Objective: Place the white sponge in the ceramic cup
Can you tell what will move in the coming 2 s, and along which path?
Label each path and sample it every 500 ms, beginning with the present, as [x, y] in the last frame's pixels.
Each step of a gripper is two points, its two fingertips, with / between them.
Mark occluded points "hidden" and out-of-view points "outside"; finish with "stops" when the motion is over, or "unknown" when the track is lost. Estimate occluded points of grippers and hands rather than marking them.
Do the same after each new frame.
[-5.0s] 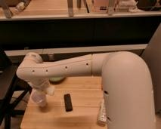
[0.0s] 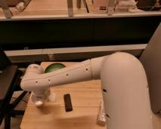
robot's right gripper: [51, 98]/[49, 102] [51, 99]/[50, 101] [50, 99]/[50, 100] [43, 96]/[43, 99] [40, 91]/[39, 103]

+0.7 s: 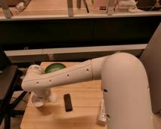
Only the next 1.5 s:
robot's right gripper: [51, 99]/[50, 101] [46, 98]/[46, 99] [42, 94]/[41, 101] [37, 88]/[36, 106]

